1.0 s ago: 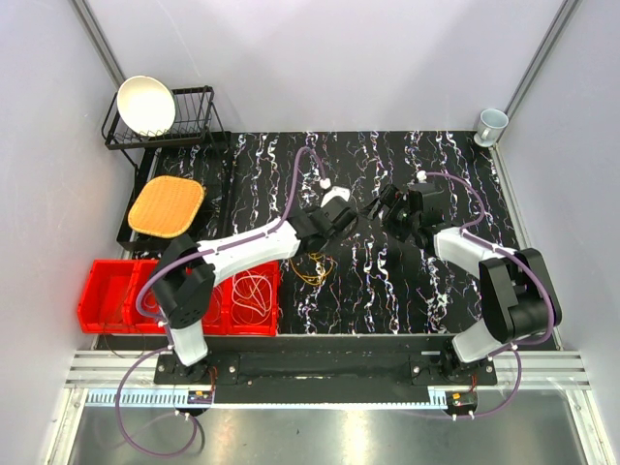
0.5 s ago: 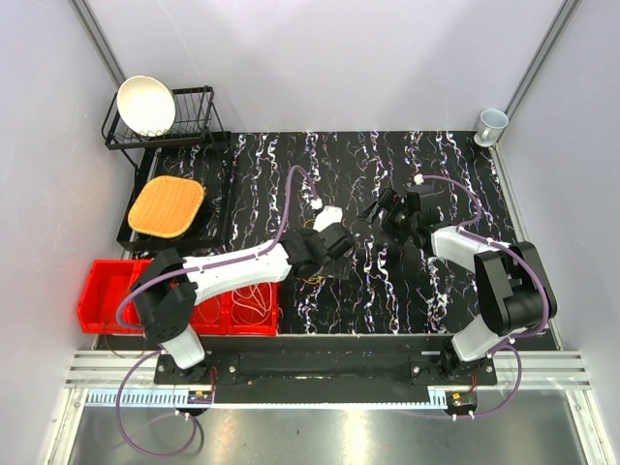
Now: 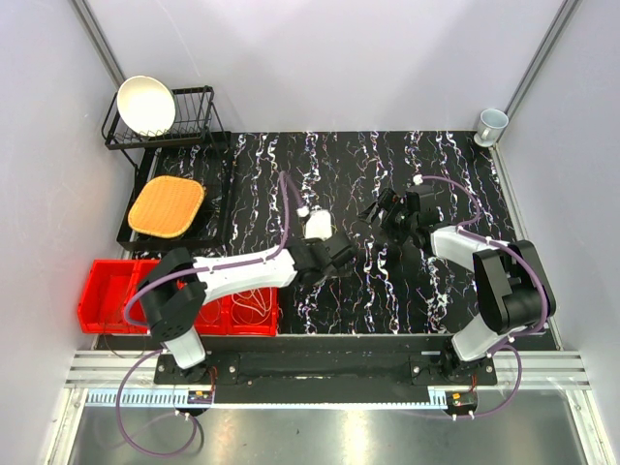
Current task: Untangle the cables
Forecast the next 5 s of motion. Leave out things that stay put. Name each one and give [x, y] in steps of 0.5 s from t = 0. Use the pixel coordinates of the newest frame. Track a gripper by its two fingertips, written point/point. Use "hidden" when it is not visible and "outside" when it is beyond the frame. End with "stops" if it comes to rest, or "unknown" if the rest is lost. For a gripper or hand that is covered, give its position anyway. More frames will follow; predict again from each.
yellow cable: [315, 253] [316, 250] [316, 250] [316, 250] [316, 246] [317, 240] [255, 204] [190, 200] [189, 235] [191, 245] [183, 241]
robot's left gripper: [308, 269]/[342, 265] [307, 275]/[336, 260] [313, 271]/[341, 254] [313, 266]/[340, 250] [326, 253]/[326, 253] [322, 239]/[322, 239] [257, 183]/[257, 183] [175, 174]/[175, 174] [180, 217]/[180, 217] [177, 225]/[177, 225] [161, 209]/[161, 209]

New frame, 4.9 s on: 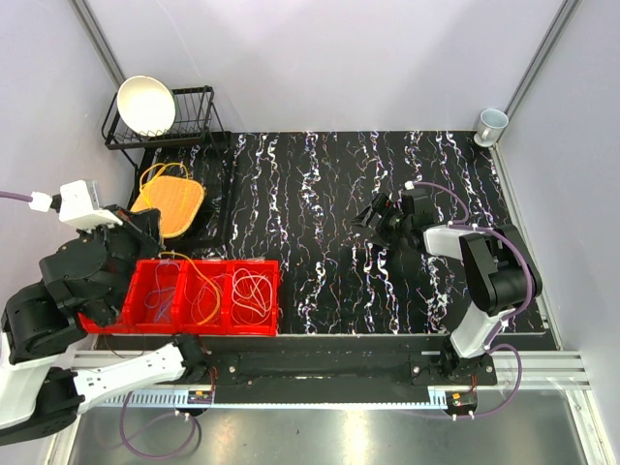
yellow cable: [180, 238] [192, 252] [200, 279] [206, 286] [203, 293] [201, 297] stops
robot's left gripper: [161, 209]/[161, 209] [188, 233]/[188, 233] [202, 270]/[202, 270] [217, 278]/[217, 278] [194, 286]/[195, 285] [197, 280]/[199, 279] [170, 263]/[204, 247] [168, 261]/[202, 245] [164, 263]/[198, 246] [167, 263]/[201, 247] [174, 263]/[209, 249]
robot's right gripper: [351, 222]/[368, 239] [350, 222]/[368, 238] [350, 222]/[367, 238] [349, 223]/[366, 239] [348, 223]/[365, 239] [347, 222]/[364, 239] [346, 217]/[367, 229] [350, 214]/[377, 217] [429, 199]/[465, 205] [432, 216]/[463, 221] [433, 211]/[463, 218]

